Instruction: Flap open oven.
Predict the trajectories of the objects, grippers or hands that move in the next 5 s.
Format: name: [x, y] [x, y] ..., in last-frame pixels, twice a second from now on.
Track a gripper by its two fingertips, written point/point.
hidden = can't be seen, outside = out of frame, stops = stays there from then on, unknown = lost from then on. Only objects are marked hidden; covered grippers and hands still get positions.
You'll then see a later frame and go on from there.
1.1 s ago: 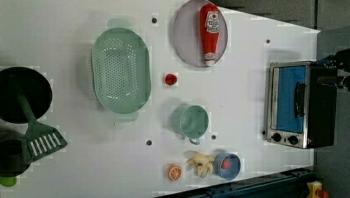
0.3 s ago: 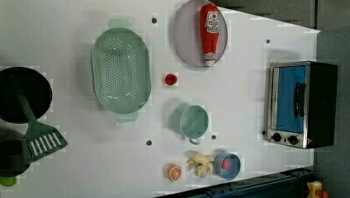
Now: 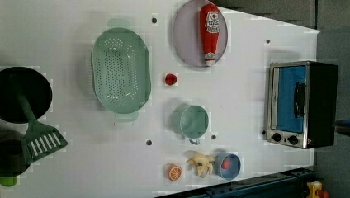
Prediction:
blue oven door with black handle: [291, 99] [291, 99] [291, 99] [291, 99] [291, 99] [291, 99] [290, 99] [288, 99] [280, 98] [272, 98] [265, 98]
robot gripper: [332, 124]/[332, 127] [315, 124]/[315, 127] [313, 116]/[313, 118] [314, 104]/[314, 107] [305, 103]/[305, 106] [301, 100]/[301, 103] [299, 98]/[299, 101] [292, 97]/[292, 99] [274, 96]/[274, 99] [265, 96]/[265, 99] [256, 97]/[256, 100]

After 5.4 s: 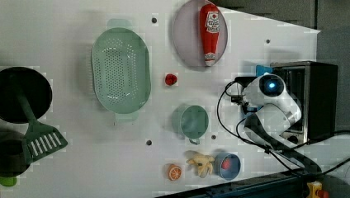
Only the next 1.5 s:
robot gripper: [249, 97]/[249, 100] [270, 91]/[270, 94] [291, 85]/[291, 87] [302, 81]/[302, 84]

